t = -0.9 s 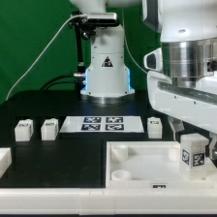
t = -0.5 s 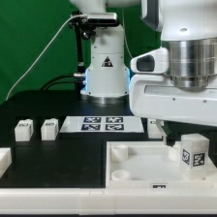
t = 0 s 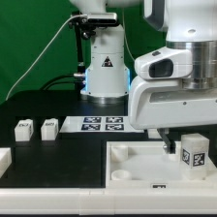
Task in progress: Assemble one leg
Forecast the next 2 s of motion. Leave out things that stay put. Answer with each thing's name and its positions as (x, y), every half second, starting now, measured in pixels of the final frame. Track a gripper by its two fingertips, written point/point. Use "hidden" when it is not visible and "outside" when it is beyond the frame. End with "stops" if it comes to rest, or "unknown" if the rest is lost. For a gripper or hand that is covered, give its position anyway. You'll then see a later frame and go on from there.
white table leg with tags: (194, 157) (194, 157) (194, 157) (183, 157) (172, 157)
white square tabletop: (159, 165) (159, 165) (159, 165) (147, 163) (140, 163)
robot gripper: (172, 153)/(215, 150) (177, 154)/(214, 148) (181, 152)/(209, 150) (170, 148)/(197, 154) (159, 146)/(183, 156)

